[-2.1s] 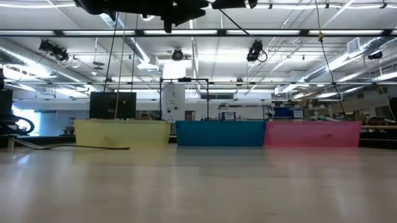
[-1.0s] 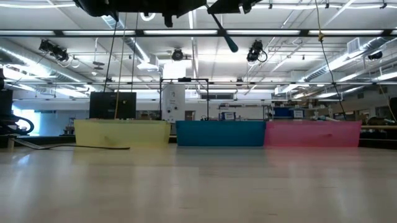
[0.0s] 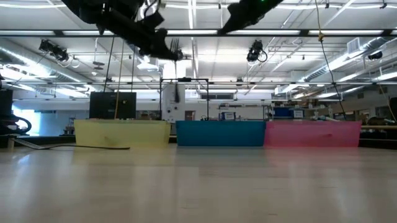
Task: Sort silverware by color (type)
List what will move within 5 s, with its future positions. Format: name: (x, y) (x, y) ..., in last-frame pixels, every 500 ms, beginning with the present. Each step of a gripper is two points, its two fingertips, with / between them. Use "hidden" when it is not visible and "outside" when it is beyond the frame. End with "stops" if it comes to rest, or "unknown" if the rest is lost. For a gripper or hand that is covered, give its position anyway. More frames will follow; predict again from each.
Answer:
fork with dark handle: (176, 71) (142, 96) hidden hidden hidden hidden hidden hidden hidden hidden hidden
silver fork: (71, 146) (71, 146) (71, 146) (71, 146) (71, 146) (71, 146) (71, 146) (71, 146) (71, 146) (75, 143) (123, 117)
yellow plastic bin: (122, 133) (122, 133) (118, 133) (111, 133) (105, 133) stops
robot's left gripper: (178, 57)/(178, 57) (142, 94)/(142, 94) (131, 116)/(131, 116) (133, 122)/(133, 122) (136, 118)/(137, 119) (113, 112)/(111, 110) (75, 133)/(71, 133) (74, 142)/(70, 142) (80, 148)/(77, 149) (76, 152)/(76, 152) (124, 123)/(124, 123)
robot's right gripper: (222, 32)/(226, 30) (229, 44)/(233, 43) (231, 49)/(236, 47) (233, 52)/(237, 50) (233, 52)/(237, 50) (234, 53)/(237, 51) (231, 54)/(235, 53) stops

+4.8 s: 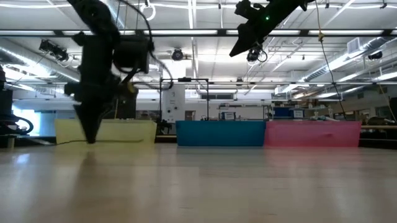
silver fork: (82, 141) (170, 89) (194, 84) (206, 95) (215, 110) (217, 118) hidden hidden hidden hidden hidden
robot's left gripper: (89, 144)/(89, 144) (177, 88)/(177, 88) (197, 76)/(197, 76) (207, 94)/(207, 94) (216, 111)/(216, 111) (215, 119)/(215, 120) (211, 132)/(212, 132) (214, 118)/(215, 118) (203, 91)/(203, 91) (185, 67)/(185, 66) (167, 62)/(166, 60)
robot's right gripper: (231, 55)/(234, 54) (231, 55)/(234, 54) (231, 55)/(234, 54) (231, 55)/(234, 54) (232, 56)/(234, 55) (233, 58)/(235, 56) (233, 58)/(236, 57) (235, 59)/(238, 57) (255, 51)/(259, 50) (290, 57)/(296, 62) (349, 77)/(359, 83)

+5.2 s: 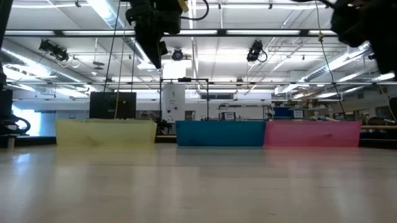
silver fork: hidden hidden hidden hidden hidden hidden hidden hidden (294, 94) (244, 89) (234, 104)
robot's left gripper: (159, 67)/(158, 66) (157, 66)/(156, 64) (156, 63)/(155, 61) (161, 61)/(160, 60) (161, 61)/(160, 60) (161, 61)/(160, 60) (161, 62)/(159, 61) (158, 71)/(157, 70) (153, 78)/(153, 77) (145, 80)/(145, 79) (142, 80)/(142, 79)
robot's right gripper: (386, 74)/outside outside outside outside outside outside outside outside (284, 92)/(284, 92) (237, 79)/(237, 79) (231, 99)/(231, 99)

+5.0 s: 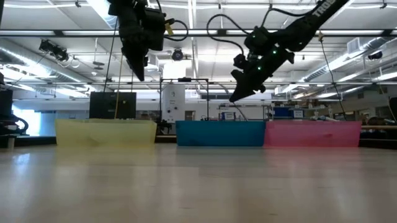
silver fork: (234, 104) (222, 121) hidden hidden hidden hidden hidden hidden hidden hidden hidden
robot's left gripper: (142, 80)/(142, 79) (142, 80)/(142, 79) (153, 79)/(153, 78) (160, 77)/(160, 76) (149, 37)/(149, 35) (127, 9)/(127, 7) (119, 44)/(119, 43) (120, 66)/(120, 65) (114, 86)/(113, 85) (110, 92)/(109, 91) (108, 97)/(107, 96)
robot's right gripper: (231, 99)/(231, 99) (224, 117)/(224, 117) (221, 135)/(221, 135) (218, 117)/(219, 117) (220, 39)/(221, 41) (251, 14)/(251, 17) (273, 15)/(271, 19) (281, 50)/(279, 53) (292, 68)/(288, 72) (297, 78)/(293, 82) (298, 91)/(295, 94)

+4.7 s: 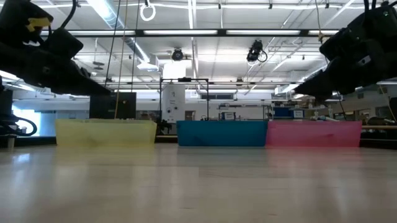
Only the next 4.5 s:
robot's left gripper: (110, 92)/(109, 92) (107, 98)/(106, 98) (108, 93)/(107, 92) (108, 62)/(107, 61) (105, 47)/(104, 45) stops
robot's right gripper: (298, 86)/(294, 89) (298, 91)/(295, 94) (298, 86)/(294, 89) (302, 43)/(299, 47) (311, 21)/(307, 27) (319, 8)/(314, 14) stops

